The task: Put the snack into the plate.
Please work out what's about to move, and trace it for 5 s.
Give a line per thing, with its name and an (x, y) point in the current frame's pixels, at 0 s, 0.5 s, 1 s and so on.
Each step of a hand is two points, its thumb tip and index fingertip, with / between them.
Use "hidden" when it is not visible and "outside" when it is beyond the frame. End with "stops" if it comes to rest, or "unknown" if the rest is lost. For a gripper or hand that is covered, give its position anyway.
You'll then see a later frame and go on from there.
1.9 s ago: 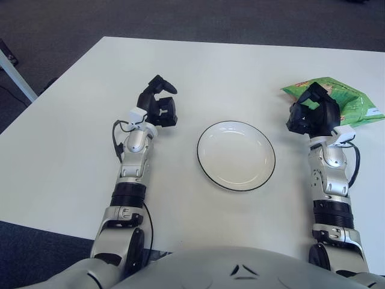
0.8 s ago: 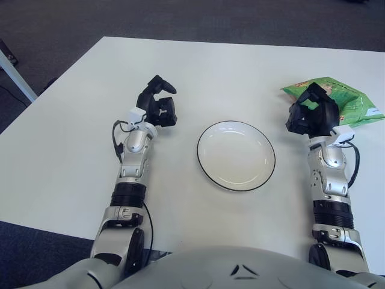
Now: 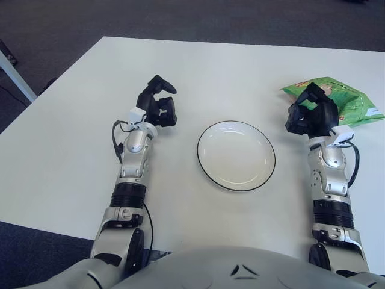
left robot hand: (172, 99)/(176, 93) (174, 99)/(177, 93) (177, 99)/(181, 92) (177, 100)/(181, 93) (177, 100)/(180, 93) (177, 100)/(180, 94) (178, 101)/(181, 94) (179, 101)/(182, 94) stops
right robot hand: (290, 108)/(296, 104) (290, 114)/(294, 110) (300, 117)/(304, 112) (312, 108)/(316, 104) (306, 117)/(315, 102) (319, 119)/(327, 98) (329, 120)/(335, 97) (340, 113)/(337, 83) (344, 112)/(336, 75) (345, 104)/(340, 63) (339, 103)/(334, 65)

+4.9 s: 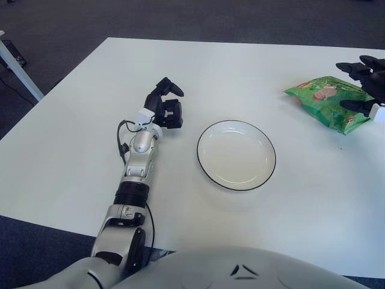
green chip bag: (337, 102) (336, 102) (334, 102) (332, 105) (330, 107) (332, 105) (335, 104) (337, 103) (336, 104) (334, 105) (325, 110)
right robot hand: (340, 103)/(336, 64) (334, 102)/(330, 67) (328, 103)/(324, 71) (323, 109)/(320, 78) (319, 114)/(316, 85) (319, 113)/(320, 86) (323, 110)/(326, 92) (326, 108)/(328, 93) (324, 106)/(326, 91) (324, 102)/(326, 88) (318, 99)/(321, 84)

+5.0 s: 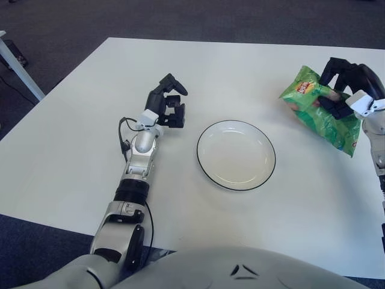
green chip bag: (325, 110) (312, 119) (310, 121) (310, 121) (310, 121) (310, 121) (310, 121) (309, 121) (308, 122) (306, 123) (306, 118)
right robot hand: (318, 99)/(321, 84) (325, 90)/(327, 78) (327, 85)/(329, 74) (327, 80)/(330, 70) (324, 90)/(326, 79) (318, 102)/(319, 85) (312, 109)/(308, 82) (308, 115)/(299, 81) (302, 123)/(293, 90) (296, 131)/(287, 98) (295, 126)/(290, 92)

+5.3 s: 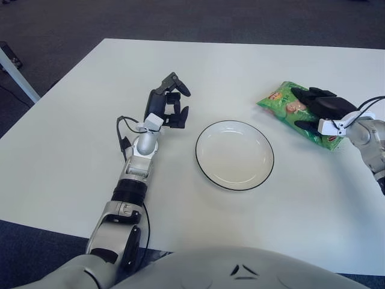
green chip bag: (306, 114) (315, 110) (319, 105) (321, 108) (321, 110) (306, 95) (298, 94) (286, 98) (269, 107) (256, 123) (252, 135)
right robot hand: (295, 123)/(291, 89) (301, 120)/(303, 90) (305, 119)/(307, 96) (309, 111)/(311, 92) (312, 101)/(314, 84) (296, 87)/(299, 68) (287, 90)/(286, 69) (273, 96)/(267, 76) (256, 106)/(249, 88) (246, 120)/(237, 104) (243, 129)/(232, 115)

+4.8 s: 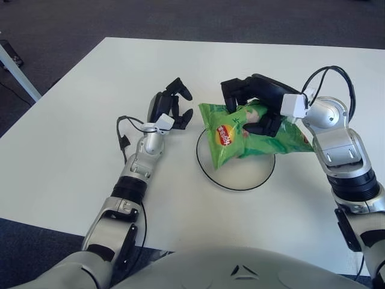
green chip bag: (251, 131) (252, 140) (248, 148) (244, 154) stops
left robot hand: (192, 109)/(192, 100) (193, 107)/(192, 98) (195, 107)/(196, 98) (197, 107)/(198, 98) (200, 107)/(201, 99) (201, 108)/(202, 101) (200, 109)/(202, 101) (201, 108)/(202, 100) (200, 107)/(201, 99) (198, 106)/(199, 98) (196, 106)/(196, 98)
right robot hand: (243, 127)/(232, 113) (245, 134)/(230, 118) (250, 146)/(224, 120) (256, 155)/(219, 119) (263, 153)/(220, 111) (285, 140)/(240, 89) (305, 122)/(268, 72) (318, 114)/(286, 65) (332, 112)/(309, 65) (326, 105)/(312, 74) (320, 98)/(315, 84)

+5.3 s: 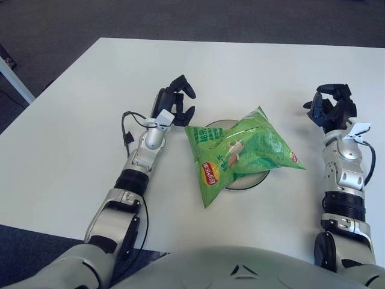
right robot hand: (317, 93)/(317, 89) (300, 105)/(302, 100) (287, 115)/(289, 110) (286, 117)/(287, 112) (287, 117)/(287, 113) (289, 114)/(291, 111) (291, 112)/(293, 109) stops

